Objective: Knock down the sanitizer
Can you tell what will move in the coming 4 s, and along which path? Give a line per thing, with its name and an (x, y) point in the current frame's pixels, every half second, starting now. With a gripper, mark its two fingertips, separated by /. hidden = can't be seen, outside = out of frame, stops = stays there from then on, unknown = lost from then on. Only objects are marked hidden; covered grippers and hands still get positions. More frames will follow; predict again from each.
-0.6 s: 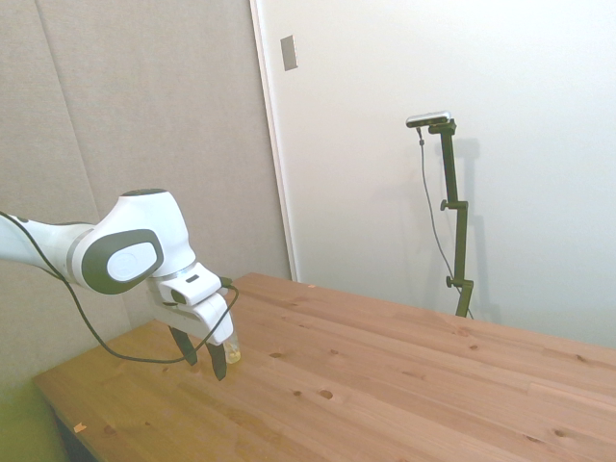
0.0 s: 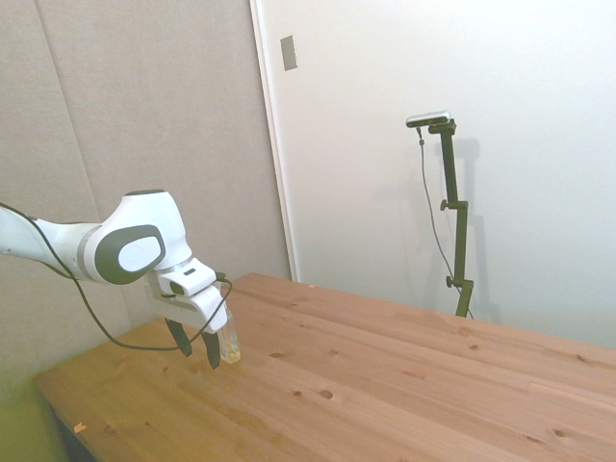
clear sanitizer bottle: (226, 333) (226, 333) (226, 333) (226, 333) (259, 334) (272, 334) stops
gripper: (216, 362)/(191, 351) (210, 349)/(193, 343) (208, 348)/(199, 345) (212, 339)/(212, 339) (236, 322)/(236, 322) (266, 315)/(266, 315) (268, 315)/(268, 315) (251, 318)/(246, 316) (229, 329)/(216, 324)

